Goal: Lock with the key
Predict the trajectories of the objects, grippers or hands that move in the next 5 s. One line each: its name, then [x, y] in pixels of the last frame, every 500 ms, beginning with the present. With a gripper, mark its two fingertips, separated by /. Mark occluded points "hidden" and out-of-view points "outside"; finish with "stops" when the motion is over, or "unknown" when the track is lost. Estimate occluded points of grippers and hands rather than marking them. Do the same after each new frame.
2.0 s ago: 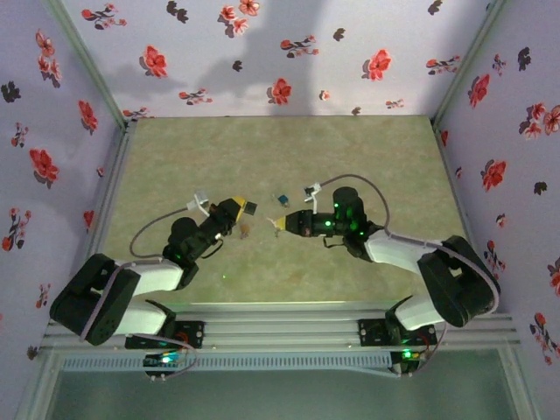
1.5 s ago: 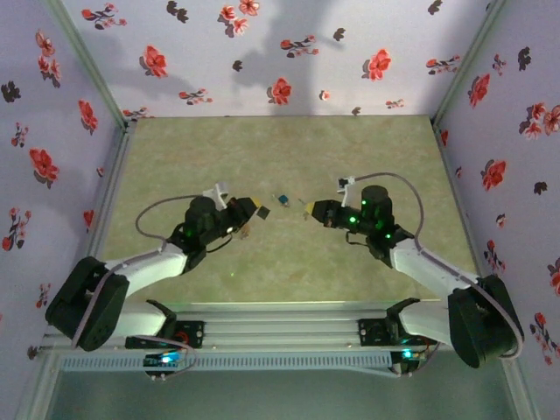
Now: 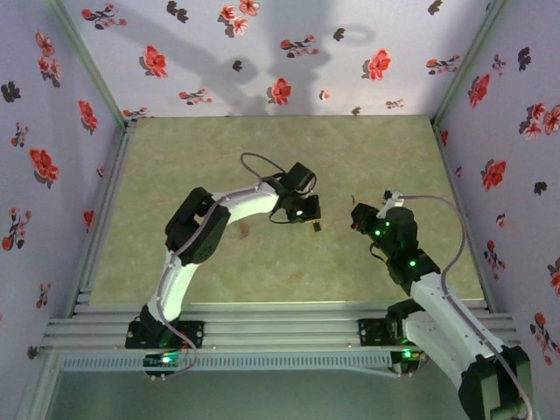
silver keys on ring: [353, 202] [353, 203] [353, 203] [352, 203] [349, 209] [341, 217] [333, 218] hidden hidden hidden hidden
robot's left gripper: [317, 218]/[318, 218] [319, 218]/[320, 218] [315, 222]/[320, 220] [312, 221]/[319, 219] [298, 203]/[313, 200] [259, 185]/[284, 184] [188, 188]/[224, 189] [167, 200]/[203, 196] stops
robot's right gripper: [357, 205]/[357, 205] [356, 205]/[356, 205] [355, 206]/[355, 206] [355, 206]/[355, 206] [353, 211]/[353, 211] [344, 219]/[344, 219] [334, 219]/[334, 219] [330, 221]/[330, 221] stops

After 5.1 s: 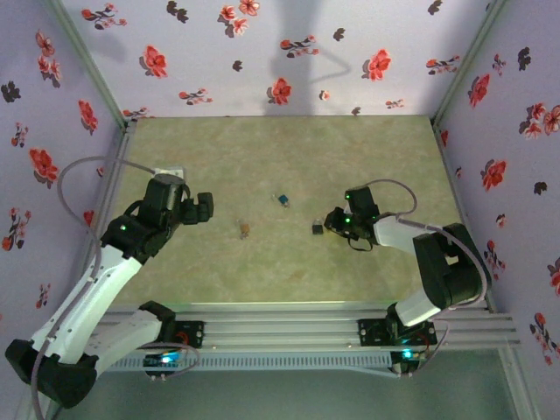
robot's left gripper: [168, 200]/[204, 197] [168, 200]/[204, 197] [167, 200]/[203, 197] [158, 199]/[195, 195] [146, 200]/[185, 193] stops
robot's right gripper: [328, 223]/[331, 225] [323, 221]/[336, 226] [306, 211]/[328, 215] [264, 218]/[294, 215] [246, 226]/[273, 220] [239, 233]/[259, 226] [239, 232]/[254, 227] [241, 231]/[253, 227] [242, 231]/[251, 227] stops

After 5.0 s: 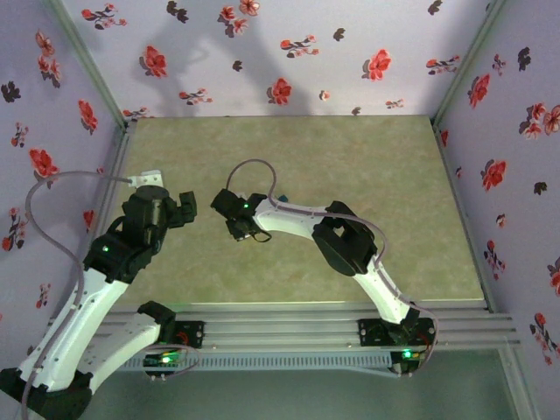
robot's left gripper: [146, 200]/[184, 194] [147, 200]/[185, 194] [148, 200]/[186, 194] [158, 201]/[195, 197] [196, 212]/[226, 203] [223, 230]/[242, 212] [239, 228]/[253, 212] [248, 226]/[257, 216] [252, 224]/[256, 219] [255, 222]/[257, 220] [256, 221]/[256, 221]
robot's right gripper: [243, 230]/[248, 228] [246, 233]/[250, 231] [253, 236]/[258, 234] [262, 226]/[266, 225] [266, 226]/[270, 225] [266, 228]/[270, 226] [265, 228]/[269, 226] [262, 231]/[266, 229] stops

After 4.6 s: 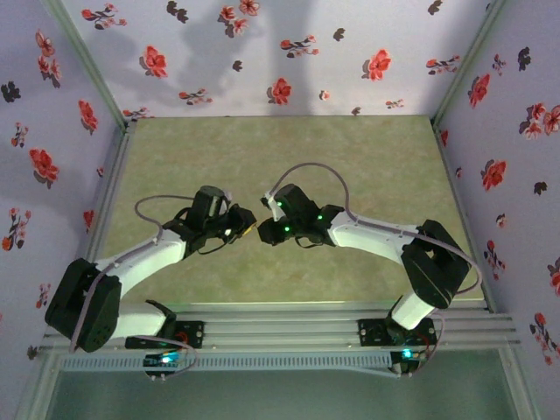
brass padlock: [257, 228] [257, 228] [257, 228] [257, 228] [256, 229] [256, 229] [254, 231] [249, 234] [245, 239] stops
robot's left gripper: [255, 222]/[257, 220] [256, 221]/[256, 221] [256, 221]/[256, 221] [256, 221]/[256, 221] [256, 221]/[256, 221] [256, 221]/[256, 220] [252, 222]/[252, 221] [246, 223]/[246, 222] [242, 226]/[242, 226] stops
robot's right gripper: [261, 233]/[265, 231] [261, 233]/[265, 231] [261, 233]/[265, 231] [259, 234]/[266, 231] [257, 236]/[267, 231] [259, 235]/[264, 232] [259, 235]/[260, 234] [254, 237]/[254, 237] [251, 240]/[251, 240] stops

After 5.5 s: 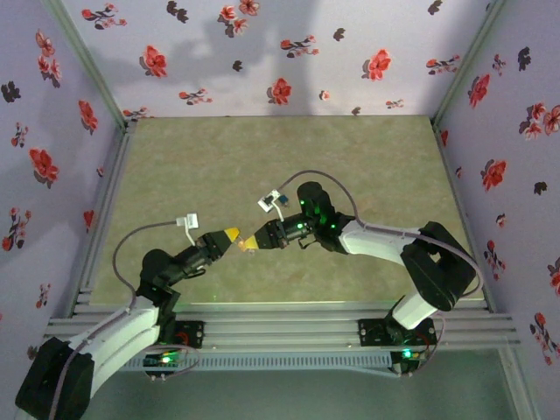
brass padlock: [242, 243] [243, 243] [244, 243] [246, 242] [248, 241] [251, 239] [255, 237] [257, 236] [259, 236] stops
small silver keys: [250, 251] [252, 250] [255, 249] [257, 248] [259, 247] [261, 245] [265, 243] [268, 241] [270, 241] [273, 244] [273, 245]
robot's left gripper: [238, 229]/[238, 229] [239, 230]/[239, 230] [241, 230]/[241, 230] [243, 230]/[243, 230] [246, 229]/[246, 229] [248, 228]/[248, 228] [250, 226]/[251, 226] [253, 225]/[253, 225] [255, 225]/[255, 225] [258, 227]/[258, 227] [261, 231]/[261, 231]
robot's right gripper: [248, 243]/[248, 243] [248, 242]/[248, 242] [251, 240]/[251, 240] [253, 239]/[253, 239] [254, 238]/[254, 238] [257, 236]/[257, 236] [260, 233]/[260, 233] [263, 232]/[263, 232] [264, 232]/[264, 232] stops

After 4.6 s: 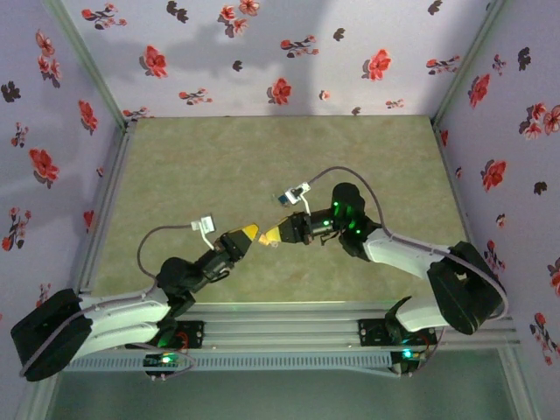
brass padlock: [263, 239] [262, 240] [260, 239] [261, 242] [265, 247] [270, 253] [270, 250] [271, 239] [272, 231] [271, 224] [271, 219]
small silver keys: [274, 244] [273, 245] [271, 245] [271, 248] [275, 254] [277, 262] [277, 258] [279, 247] [281, 239] [279, 233] [281, 228]
robot's left gripper: [259, 228]/[259, 228] [261, 231]/[261, 231] [258, 227]/[258, 227] [259, 229]/[259, 229] [263, 234]/[263, 234] [267, 241]/[267, 241] [268, 238]/[268, 238] [272, 229]/[272, 228] [271, 220]/[271, 220] [268, 215]/[268, 215] [269, 208]/[269, 208]
robot's right gripper: [267, 235]/[267, 235] [266, 236]/[266, 236] [264, 235]/[264, 235] [264, 238]/[265, 238] [264, 241]/[267, 238] [273, 224]/[281, 216] [282, 213]/[300, 204] [298, 211]/[318, 208] [296, 209]/[314, 209] [289, 215]/[300, 217] [284, 218]/[291, 219]

